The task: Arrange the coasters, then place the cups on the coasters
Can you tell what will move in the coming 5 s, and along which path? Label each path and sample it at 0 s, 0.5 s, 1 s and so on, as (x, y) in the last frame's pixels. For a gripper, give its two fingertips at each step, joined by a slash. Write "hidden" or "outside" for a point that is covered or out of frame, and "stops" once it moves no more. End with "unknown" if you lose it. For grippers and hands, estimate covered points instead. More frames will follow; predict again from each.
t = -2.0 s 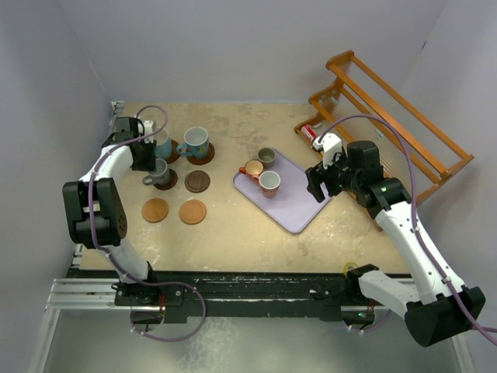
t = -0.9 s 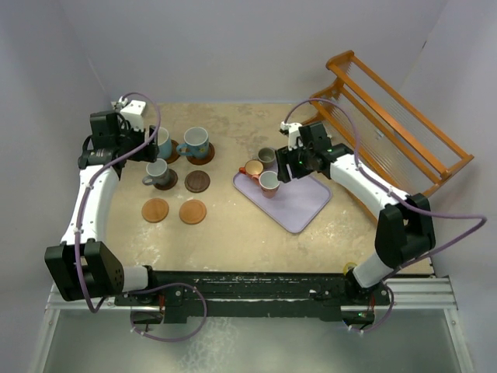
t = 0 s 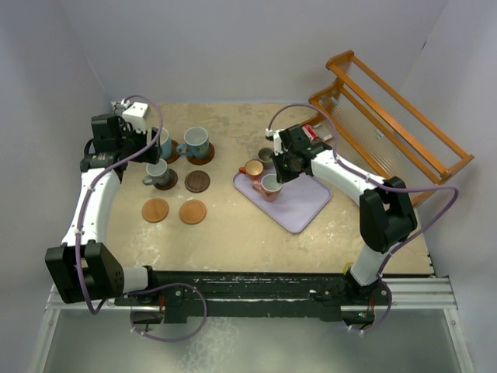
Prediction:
pink mug with pale interior: (269, 186) (274, 188) (277, 194) (278, 194) (278, 193) (278, 192) (277, 181) (273, 152) (268, 137) (260, 137) (257, 138)
robot's left gripper: (140, 145)/(162, 150) (148, 145)/(170, 151) (151, 147)/(172, 154) (150, 147)/(172, 155) (150, 148)/(172, 155) (153, 147)/(174, 156) (173, 140)/(194, 150) (202, 118)/(223, 132) (233, 119)/(255, 131) (243, 124)/(261, 130) (245, 125)/(257, 129)
robot's right gripper: (279, 180)/(280, 179) (280, 179)/(281, 178) (280, 184)/(281, 182) (283, 188)/(288, 181) (286, 186)/(292, 181) (287, 188)/(289, 187) (284, 171)/(286, 170) (281, 134)/(282, 134) (278, 132)/(280, 132) (270, 132)/(272, 131) (267, 132)/(269, 131)

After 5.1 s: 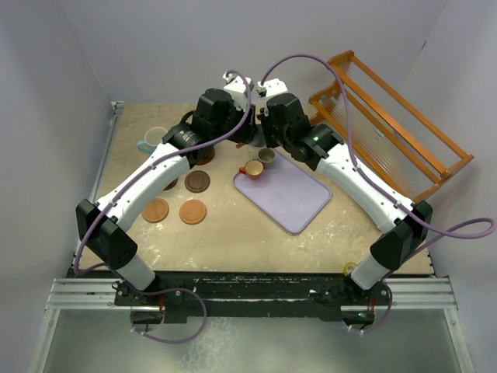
pink mug with pale interior: (257, 138) (253, 140) (248, 143) (237, 140) (219, 150) (198, 162) (195, 166) (194, 170) (194, 172) stops
robot's left gripper: (246, 125)/(257, 129) (248, 130)/(252, 131) (245, 136)/(247, 137) (233, 132)/(235, 133) (206, 138)/(208, 138) (190, 155)/(192, 155) (186, 160)/(189, 160) (189, 165)/(191, 165) (188, 168)/(190, 169) stops
robot's right gripper: (267, 131)/(269, 131) (261, 131)/(263, 130) (254, 135)/(259, 133) (246, 140)/(262, 132) (263, 156)/(282, 140) (297, 179)/(316, 163) (305, 194)/(324, 178) stops

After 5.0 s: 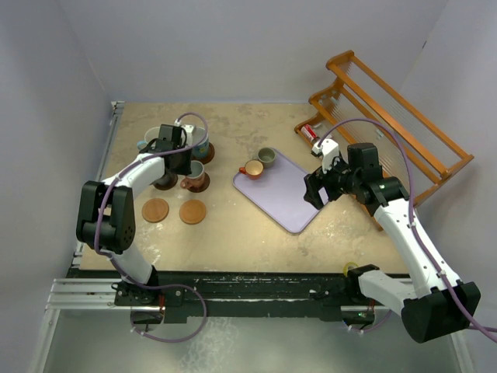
small olive-gray cup: (266, 158) (266, 158) (266, 158) (266, 158) (266, 158) (266, 158) (266, 158) (267, 158) (268, 158) (270, 157) (278, 145)
robot's left gripper: (188, 170)/(191, 171) (185, 166)/(193, 167) (178, 151)/(193, 157) (167, 141)/(188, 151) (163, 138)/(186, 149) (160, 137)/(183, 147) (159, 138)/(183, 148) (159, 139)/(183, 150) (159, 139)/(183, 150) (159, 139)/(183, 149) (164, 135)/(187, 145)
robot's right gripper: (305, 197)/(324, 180) (305, 199)/(323, 182) (303, 196)/(321, 178) (291, 169)/(309, 155) (279, 149)/(294, 143) (272, 150)/(284, 146) (271, 152)/(280, 149) (273, 154)/(278, 152) (274, 154)/(276, 154) (278, 153)/(279, 152) (288, 135)/(289, 134)

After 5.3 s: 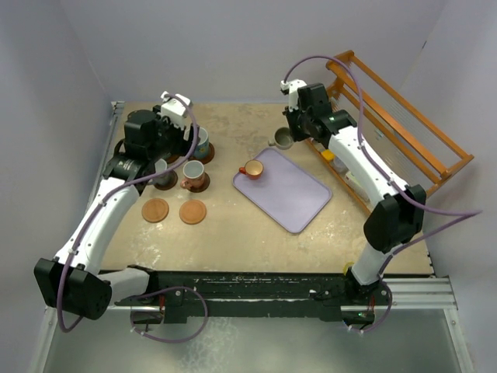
small olive-gray cup: (283, 138) (273, 143) (264, 147) (261, 149) (260, 149) (259, 150) (256, 152) (240, 153) (203, 163) (167, 186) (152, 202)
robot's left gripper: (178, 127)/(200, 138) (230, 126)/(248, 139) (246, 135)/(262, 142) (248, 136)/(261, 140) (251, 138)/(261, 140) (254, 141)/(257, 142) (253, 145)/(254, 145) (239, 146)/(241, 147) (196, 147)/(198, 148) (159, 178)/(160, 178) (150, 196)/(151, 197)
robot's right gripper: (292, 133)/(293, 132) (279, 137)/(280, 136) (272, 141)/(273, 140) (270, 141)/(271, 140) (268, 142)/(270, 141) (266, 141)/(267, 140) (262, 141)/(264, 140) (261, 144)/(271, 136) (285, 158)/(302, 144) (299, 186)/(316, 169) (299, 194)/(315, 177)

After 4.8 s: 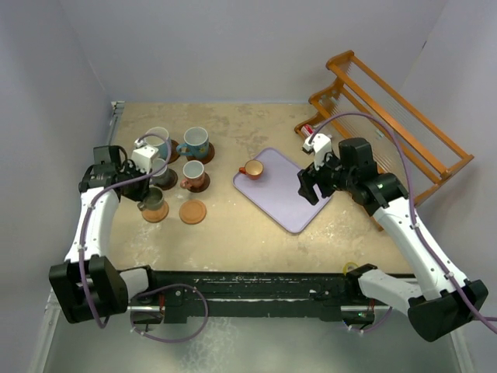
robot's left gripper: (149, 192)/(150, 192) (149, 197)/(150, 198) (149, 200)/(150, 200) (149, 199)/(151, 200) (146, 200)/(150, 202) (139, 192)/(147, 197) (135, 178)/(153, 186) (143, 170)/(163, 179) (146, 167)/(167, 177) stops
robot's right gripper: (299, 191)/(316, 175) (299, 195)/(315, 178) (300, 194)/(316, 178) (300, 195)/(316, 178) (300, 196)/(315, 179) (297, 195)/(312, 179) (282, 175)/(297, 162) (265, 160)/(279, 150) (261, 162)/(270, 158) (261, 163)/(266, 161) (260, 167)/(262, 166)

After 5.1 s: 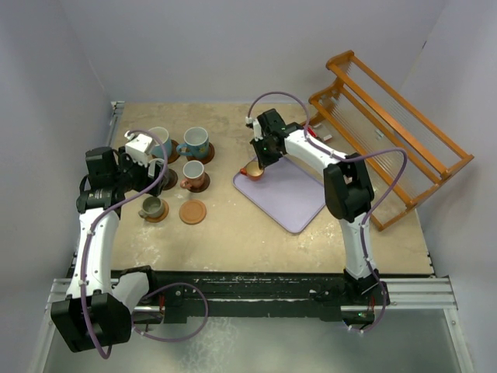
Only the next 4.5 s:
small orange cup: (253, 170) (250, 168) (243, 164) (214, 188) (195, 197) (192, 204) stops
robot's left gripper: (146, 169)/(168, 179) (143, 169)/(166, 179) (123, 166)/(150, 172) (98, 169)/(130, 169) (91, 172)/(124, 170) stops
robot's right gripper: (261, 167)/(262, 167) (263, 158)/(264, 158) (252, 156)/(253, 155) (220, 183)/(221, 182) (199, 192)/(200, 191) (198, 199)/(199, 199) (197, 200)/(198, 199) (196, 201)/(197, 200) (196, 201)/(197, 200) (193, 204)/(198, 198)

